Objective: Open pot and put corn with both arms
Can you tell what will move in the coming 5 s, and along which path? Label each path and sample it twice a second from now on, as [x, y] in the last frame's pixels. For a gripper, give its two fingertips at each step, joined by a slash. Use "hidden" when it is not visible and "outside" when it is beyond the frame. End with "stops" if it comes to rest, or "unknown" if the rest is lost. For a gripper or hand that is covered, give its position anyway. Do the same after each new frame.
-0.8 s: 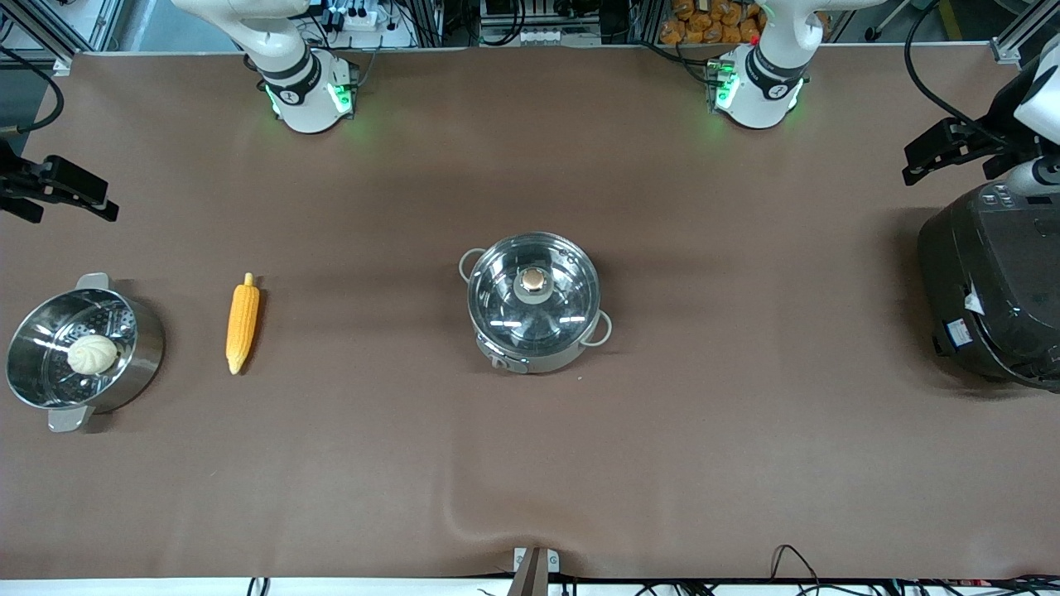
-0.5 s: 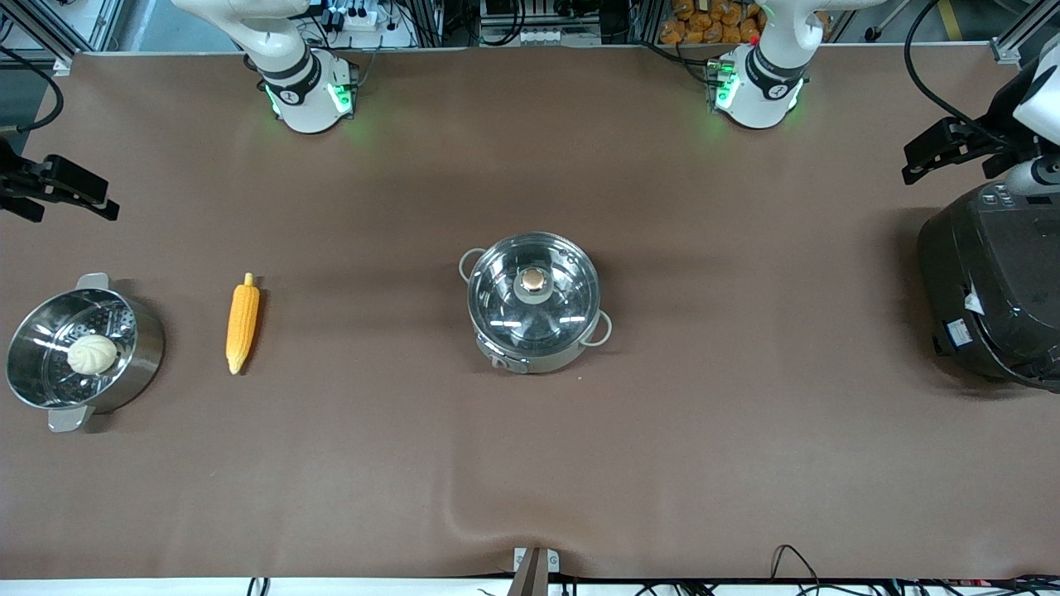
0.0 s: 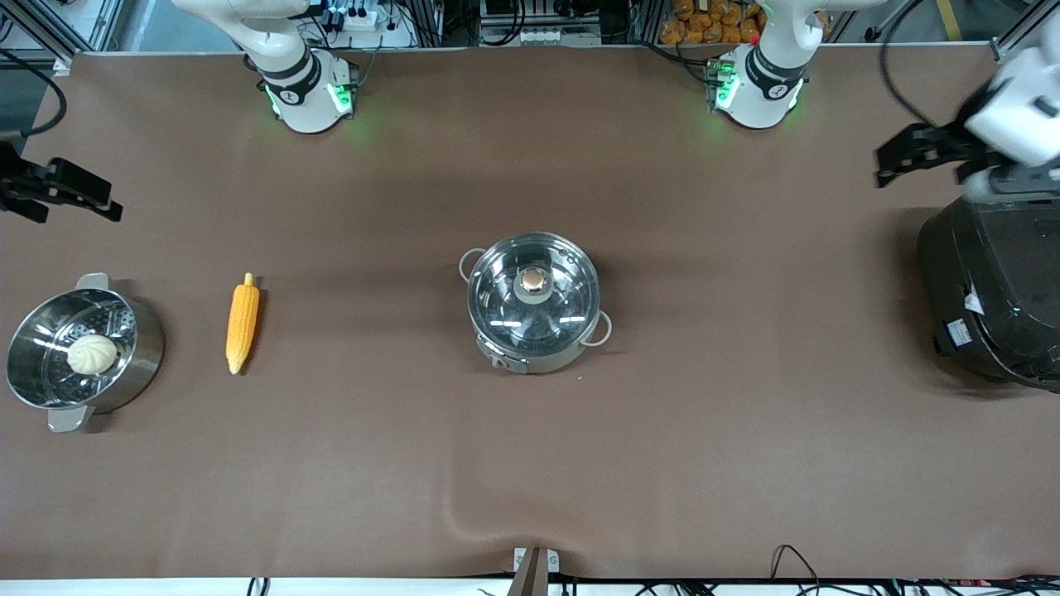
yellow corn cob: [242, 324] [242, 324] [242, 324] [242, 324] [242, 324] [242, 324] [242, 321] [248, 303] [292, 286] [355, 290] [446, 290]
glass pot lid with knob: [533, 293] [533, 293] [533, 293] [533, 293] [533, 293] [533, 293] [533, 293] [533, 293] [537, 290] [604, 290] [708, 304]
robot's left gripper: [881, 182]/[954, 178] [694, 202]/[759, 192] [563, 244]/[617, 229] [518, 269]/[567, 252] [508, 280]/[555, 264] [514, 285]/[555, 273] [517, 287]/[554, 277] [519, 286]/[545, 280] [519, 285]/[545, 279] [564, 261]/[594, 256] [709, 300]/[740, 297]
robot's right gripper: [51, 217]/[118, 216] [117, 285]/[174, 284] [187, 314]/[234, 314] [193, 324]/[237, 324] [216, 330]/[257, 329] [227, 323]/[258, 322] [232, 317]/[250, 317] [238, 298]/[254, 298] [282, 282]/[299, 283] [334, 284]/[349, 286] [449, 286]/[464, 289]

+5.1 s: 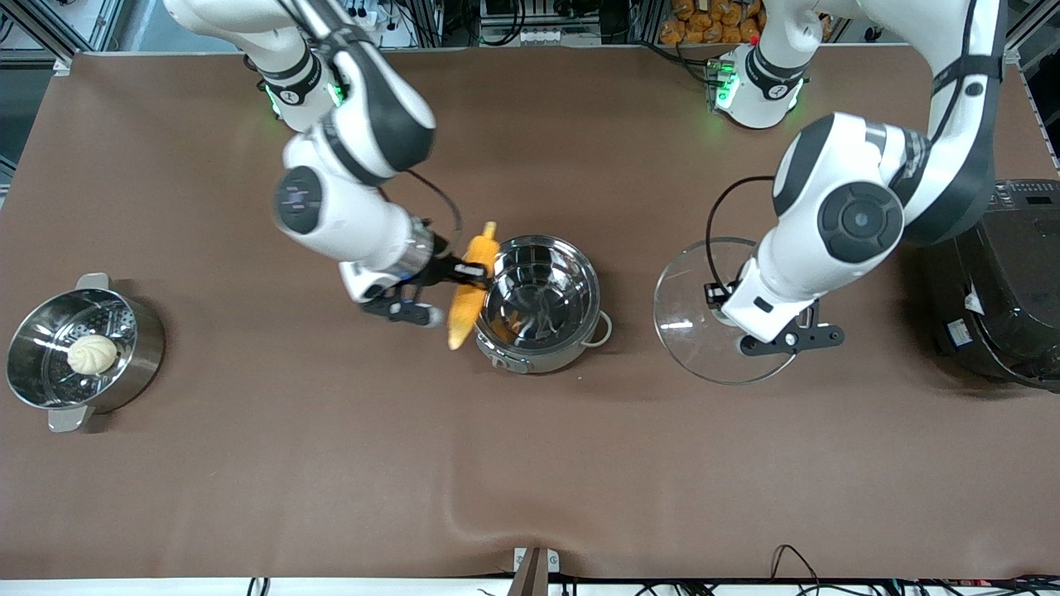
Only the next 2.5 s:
yellow corn cob: [472, 286] [521, 283] [526, 289] [531, 295] stops
glass pot lid with knob: [729, 310] [774, 319] [772, 316] stops
robot's left gripper: [721, 306]/[751, 302] [769, 313]/[797, 312] [768, 301]/[793, 301] [766, 306]/[802, 306] [812, 300]/[868, 299] [876, 248]/[946, 246]
robot's right gripper: [470, 281]/[486, 284] [517, 277]/[533, 281] [511, 279]/[544, 289] [443, 302]/[486, 317] [281, 306]/[327, 315] [175, 283]/[233, 285]

